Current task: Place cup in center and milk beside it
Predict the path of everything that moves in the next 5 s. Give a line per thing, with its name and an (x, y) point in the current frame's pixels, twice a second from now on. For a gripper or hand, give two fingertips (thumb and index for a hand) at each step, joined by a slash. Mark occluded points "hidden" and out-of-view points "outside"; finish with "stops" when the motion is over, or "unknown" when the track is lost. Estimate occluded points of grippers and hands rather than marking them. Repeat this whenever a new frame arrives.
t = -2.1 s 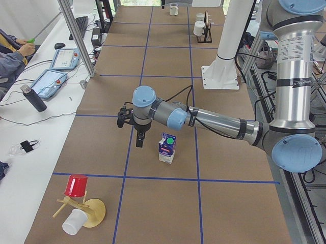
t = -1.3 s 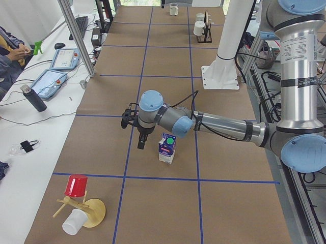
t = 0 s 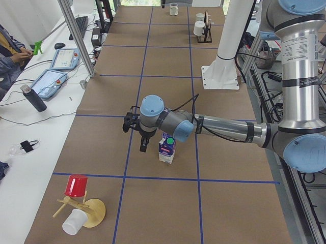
robot's right gripper: (163, 9)/(162, 5) (163, 9)/(162, 5) (162, 3)/outside (162, 2)/outside (164, 3)/outside (166, 6)/(165, 2) (171, 8)/(169, 4) (172, 7)/(170, 4) (172, 7)/(170, 3) stops

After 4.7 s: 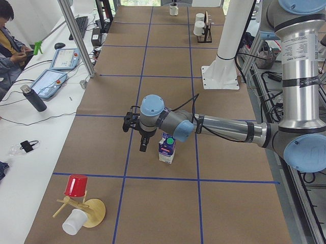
white mug: (174, 10) (173, 9) (172, 9) (169, 9) (155, 18) (145, 29) (147, 52) (148, 65) (145, 69) (141, 71) (140, 71)
hand on the left: (22, 53)/(27, 54) (19, 49)/(23, 50) (16, 45)/(20, 47) (14, 41)/(18, 43) (13, 41)/(17, 43) (13, 41)/(17, 43) (13, 41)/(17, 43) (13, 41)/(17, 43) (15, 43)/(19, 45) (17, 45)/(21, 48) (19, 47)/(23, 50)
hand on the right: (25, 49)/(30, 51) (22, 46)/(25, 48) (18, 42)/(21, 44) (15, 39)/(18, 41) (14, 39)/(18, 41) (14, 39)/(17, 41) (14, 39)/(17, 41) (14, 39)/(17, 41) (16, 40)/(19, 43) (17, 43)/(21, 45) (20, 45)/(24, 48)
robot's right gripper: (174, 7)/(172, 3) (174, 7)/(173, 4) (173, 7)/(173, 6) (167, 3)/(167, 3) (153, 4)/(153, 3) (143, 24)/(142, 24) (145, 47)/(145, 47) (146, 60)/(146, 59) (142, 63)/(142, 62) (139, 65)/(139, 65) (138, 64)/(137, 60)

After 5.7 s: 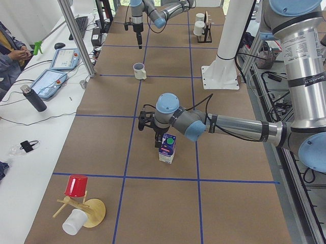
blue and white milk carton: (167, 148) (167, 148) (167, 148) (167, 148) (167, 148) (167, 148) (167, 148) (159, 136) (142, 108) (136, 95) (133, 86)
robot's left gripper: (156, 145)/(158, 129) (157, 143)/(159, 128) (158, 145)/(162, 131) (164, 148)/(168, 134) (165, 152)/(169, 137) (163, 151)/(167, 137) (162, 150)/(165, 137) (161, 143)/(164, 134) (139, 110)/(141, 102) (131, 75)/(130, 69) (128, 69)/(127, 63)
robot's right gripper: (140, 49)/(139, 45) (141, 48)/(140, 44) (142, 48)/(141, 44) (143, 48)/(142, 44) (143, 48)/(142, 43) (145, 45)/(144, 40) (146, 44)/(144, 40) (145, 41)/(144, 37) (157, 27)/(157, 23) (163, 18)/(163, 14) (163, 18)/(164, 14)

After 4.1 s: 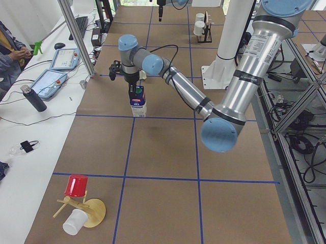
blue and white milk carton: (138, 102) (135, 93) (133, 83) (130, 74) stops
robot's left gripper: (135, 100)/(136, 93) (130, 71)/(130, 65) (127, 69)/(126, 64) (127, 70)/(126, 65) (126, 69)/(126, 60) (131, 79)/(131, 69) (142, 111)/(144, 99) (152, 132)/(155, 118) (152, 130)/(155, 116) (151, 127)/(154, 113) (151, 128)/(154, 114)
robot's right gripper: (159, 23)/(159, 19) (163, 18)/(164, 14) (164, 18)/(164, 14) (164, 18)/(164, 14) (164, 18)/(164, 14) (163, 18)/(163, 14) (161, 16)/(162, 12) (161, 15)/(162, 11) (162, 14)/(162, 10) stops

